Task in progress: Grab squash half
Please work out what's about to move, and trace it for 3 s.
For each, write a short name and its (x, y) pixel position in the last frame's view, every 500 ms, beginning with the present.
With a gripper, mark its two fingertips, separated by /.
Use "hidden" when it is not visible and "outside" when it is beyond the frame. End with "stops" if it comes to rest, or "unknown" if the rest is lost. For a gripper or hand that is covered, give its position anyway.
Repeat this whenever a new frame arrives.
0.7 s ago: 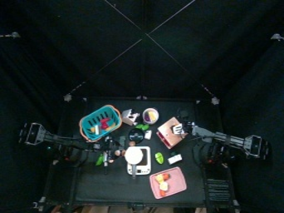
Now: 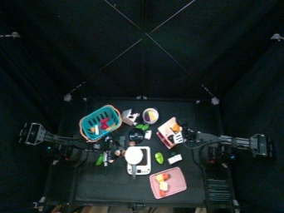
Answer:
robot's right gripper: (167, 141)/(174, 137) (163, 173)/(168, 166) (157, 183)/(163, 174) stops

